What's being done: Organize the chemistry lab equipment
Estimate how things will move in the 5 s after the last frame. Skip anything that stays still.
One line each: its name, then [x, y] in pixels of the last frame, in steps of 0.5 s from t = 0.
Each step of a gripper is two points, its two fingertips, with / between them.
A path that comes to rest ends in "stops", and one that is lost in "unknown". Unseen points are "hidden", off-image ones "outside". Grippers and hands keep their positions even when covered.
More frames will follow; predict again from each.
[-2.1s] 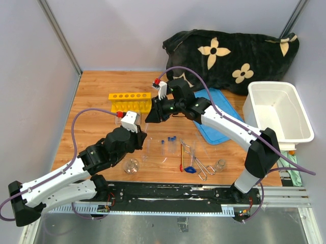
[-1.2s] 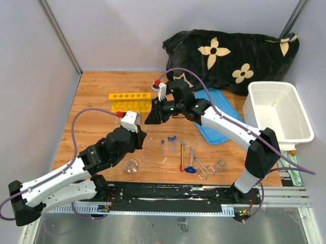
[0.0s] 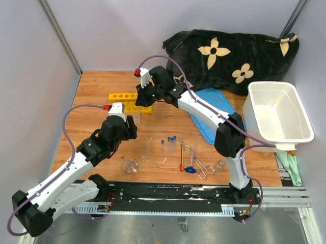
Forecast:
clear glass test tube: [139, 112] [136, 104] [132, 101] stops
robot's left gripper: [125, 127]/[136, 127] [121, 124]/[130, 123] [118, 123]/[126, 121] [117, 123]/[126, 121] [118, 124]/[127, 122] stops
robot's right gripper: [136, 104]/[137, 104] [133, 97]/[134, 96] [130, 94]/[131, 93] [129, 94]/[130, 93] [130, 95]/[131, 94] [133, 98]/[133, 97] [133, 94]/[133, 93] [132, 92]/[133, 92] [131, 93]/[132, 93] [132, 96]/[132, 95] [130, 96]/[131, 95]

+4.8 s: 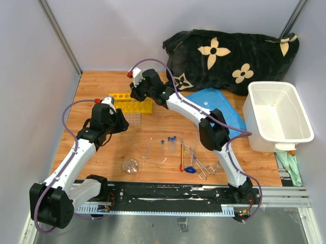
robot's left gripper: [120, 125]/[128, 123] [120, 125]/[128, 124] [119, 126]/[130, 123] [123, 126]/[132, 124] [136, 136]/[143, 135] [136, 137]/[145, 137] [120, 134]/[130, 132] stops
robot's right gripper: [131, 96]/[131, 95] [131, 98]/[131, 98] [130, 100]/[132, 97] [143, 96]/[146, 93] [180, 105]/[184, 102] [178, 126]/[181, 124] [151, 134]/[153, 132] [149, 144]/[152, 142] [147, 151]/[151, 148] [144, 146]/[148, 144] [145, 148]/[150, 146]

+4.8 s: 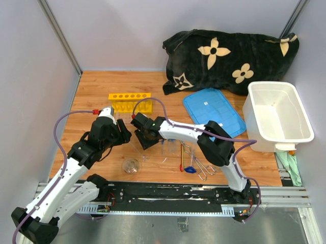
clear glass test tube: [148, 146] [148, 146] [154, 146] [160, 145] [160, 142] [154, 136] [148, 132] [147, 132] [146, 131] stops
blue-capped tube: [163, 147] [163, 147] hidden hidden hidden hidden hidden [171, 146] stops
robot's left gripper: [121, 135]/[130, 133] [121, 135]/[130, 133] [121, 135]/[131, 133] [124, 136]/[134, 133] [131, 131]/[140, 129] [136, 123]/[143, 121] [138, 123]/[145, 121] stops
robot's right gripper: [145, 149]/[149, 146] [146, 149]/[151, 146] [149, 149]/[152, 148] [164, 151]/[165, 150] [164, 144]/[165, 143] [160, 143]/[161, 142] [150, 138]/[151, 136] [148, 137]/[149, 136] [147, 137]/[148, 136] stops

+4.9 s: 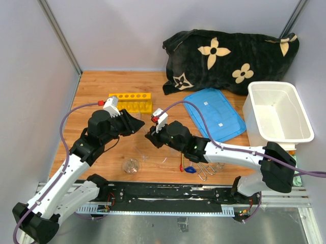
clear glass test tube: [144, 130] [144, 129] [144, 130] [143, 130] [141, 129] [134, 116] hidden hidden hidden hidden hidden
robot's left gripper: [140, 123]/[144, 122] [140, 124]/[144, 123] [141, 123]/[142, 123] [141, 123]/[142, 123] [138, 123]/[139, 123] [128, 109]/[129, 109] [119, 97]/[121, 97] [120, 94]/[122, 93] stops
robot's right gripper: [146, 135]/[147, 133] [145, 134]/[146, 133] [145, 134]/[146, 133] [145, 135]/[146, 133] [149, 137]/[152, 134] [161, 142]/[164, 139] [164, 142]/[167, 139] [167, 139]/[170, 136] [170, 134]/[173, 132] stops

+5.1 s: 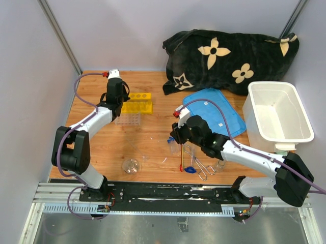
robot's left gripper: [122, 92]/[124, 92] [122, 93]/[123, 93] [123, 97]/[125, 97] [119, 94]/[127, 92] [125, 109]/[133, 107] [129, 126]/[136, 123] [129, 129]/[136, 126] [129, 130]/[136, 127] [130, 131]/[136, 128] [130, 132]/[137, 130] [130, 134]/[137, 131]
robot's right gripper: [171, 133]/[174, 131] [171, 132]/[174, 130] [172, 133]/[175, 131] [172, 133]/[174, 131] [177, 130]/[180, 128] [171, 139]/[174, 138] [168, 148]/[170, 147] [166, 145]/[168, 144] [169, 145]/[170, 144] [168, 147]/[170, 146] [165, 148]/[167, 147]

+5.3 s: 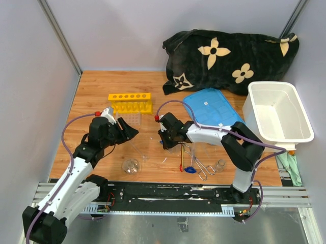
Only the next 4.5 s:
blue-capped tube: [165, 147] [159, 147] [154, 143] [153, 141] stops
robot's left gripper: [131, 134]/[138, 131] [135, 132]/[141, 129] [142, 133]/[149, 131] [144, 132]/[150, 130] [146, 132]/[150, 130] [147, 132]/[151, 131] stops
robot's right gripper: [164, 148]/[165, 147] [156, 147]/[158, 146] [153, 144]/[154, 143] [153, 142]/[154, 141] stops

